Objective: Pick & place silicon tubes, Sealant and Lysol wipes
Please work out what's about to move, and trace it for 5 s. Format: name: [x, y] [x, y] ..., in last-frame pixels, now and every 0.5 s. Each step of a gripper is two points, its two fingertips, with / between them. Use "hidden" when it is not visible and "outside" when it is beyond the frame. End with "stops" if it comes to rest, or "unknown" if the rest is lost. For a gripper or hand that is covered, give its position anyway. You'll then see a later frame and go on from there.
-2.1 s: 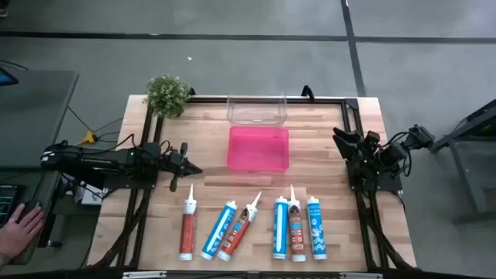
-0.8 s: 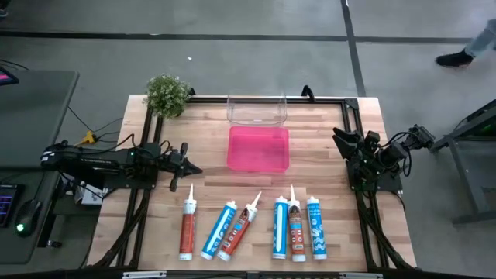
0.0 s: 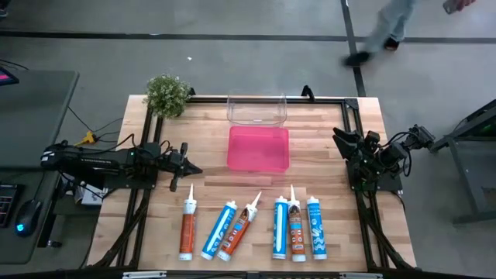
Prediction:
robot's left gripper: [202, 173]/[202, 173] [202, 173]/[202, 173] [202, 173]/[202, 173] [202, 173]/[202, 173] [202, 173]/[202, 173] [202, 173]/[202, 173] [202, 172]/[202, 172] [202, 172]/[202, 172] [203, 157]/[203, 164] [195, 165]/[193, 170] [188, 169]/[188, 170]

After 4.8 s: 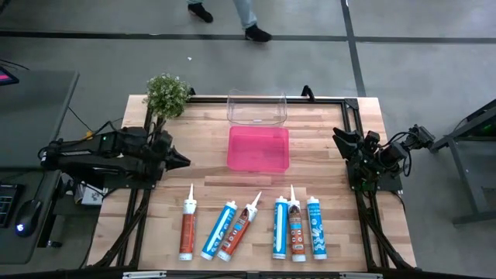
robot's left gripper: [191, 164]/[191, 166] [189, 169]/[189, 169] [201, 184]/[201, 184] [196, 203]/[196, 203] [191, 215]/[201, 215] [181, 218]/[193, 219] [175, 223]/[195, 222] [179, 226]/[199, 226] [180, 224]/[200, 224] [180, 224]/[200, 225] [184, 226]/[194, 226]

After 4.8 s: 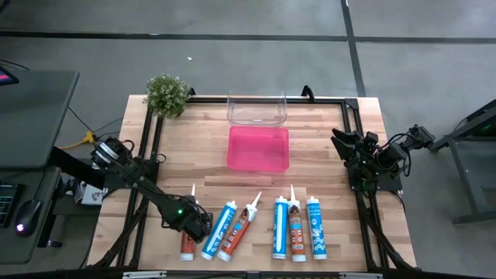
red sealant tube with white nozzle: [189, 227] [190, 228] [190, 229] [191, 229] [194, 226] [205, 210] [213, 205] [220, 186] [223, 177] [241, 171] [259, 166]
robot's left gripper: [183, 224]/[196, 224] [185, 225]/[195, 226] [186, 224]/[196, 225] [189, 221]/[198, 223] [195, 215]/[203, 218] [208, 203]/[215, 208] [219, 195]/[225, 204] [223, 177]/[231, 185] [225, 172]/[234, 178] [228, 173]/[236, 179] [259, 176]/[266, 185]

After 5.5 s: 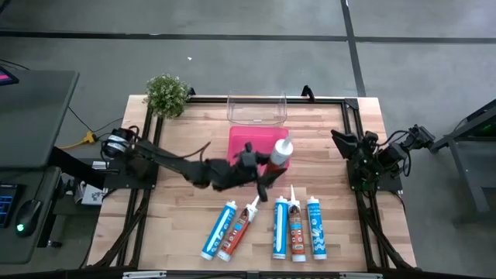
red sealant tube with white nozzle: [277, 160] [282, 144] [283, 137] [283, 136] [282, 135] [282, 132] [283, 135] [282, 139] [283, 140] [284, 140] [282, 123]
robot's left gripper: [284, 155]/[288, 166] [290, 141]/[292, 151] [290, 129]/[291, 139] [290, 129]/[291, 139] [290, 131]/[291, 141] [290, 128]/[291, 138] [291, 133]/[290, 143] [291, 138]/[289, 149] [291, 139]/[289, 149] [290, 128]/[292, 145] [278, 112]/[286, 130]
robot's right gripper: [333, 136]/[331, 131] [333, 137]/[331, 132] [331, 137]/[336, 125] [331, 138]/[336, 126] [330, 150]/[331, 136] [329, 145]/[332, 128] [300, 137]/[303, 119] [270, 143]/[271, 125] [269, 138]/[269, 127] [270, 140]/[270, 130] [283, 115]/[286, 105]

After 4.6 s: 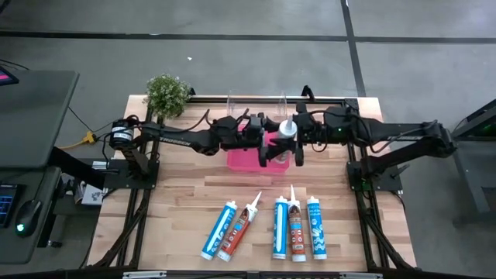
red sealant tube with white nozzle: [284, 140] [281, 119] [277, 98] [274, 86] [272, 88] [273, 89] [274, 90] [274, 91] stops
robot's left gripper: [289, 125]/[292, 144] [273, 108]/[282, 125] [259, 93]/[268, 107] [248, 75]/[251, 86] [242, 60]/[239, 70] stops
robot's right gripper: [272, 139]/[272, 129] [285, 109]/[287, 99] [274, 85]/[277, 77] [261, 80]/[265, 74] [260, 82]/[264, 76] [262, 81]/[267, 76] [262, 81]/[267, 76] [262, 81]/[267, 77] [261, 84]/[267, 79] [260, 84]/[265, 80] [259, 86]/[269, 79]

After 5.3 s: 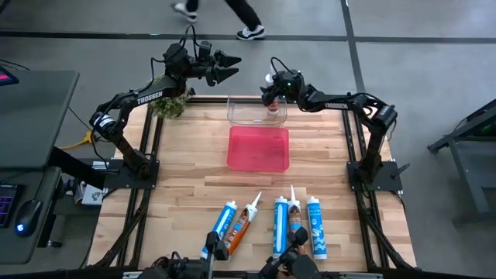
robot's left gripper: [242, 60]/[239, 69] [242, 60]/[239, 69] [242, 60]/[239, 69] [242, 61]/[240, 70] [242, 60]/[240, 70] [246, 75]/[244, 83] [258, 107]/[256, 112] [264, 147]/[264, 155] [263, 177]/[266, 192] [256, 205]/[255, 226] [250, 217]/[248, 240]
robot's right gripper: [260, 88]/[270, 81] [264, 89]/[275, 81] [268, 89]/[278, 81] [270, 95]/[279, 87] [280, 102]/[289, 93] [298, 123]/[307, 116] [309, 147]/[317, 139] [317, 171]/[322, 158] [318, 189]/[329, 178] [308, 214]/[322, 207] [297, 221]/[312, 217]

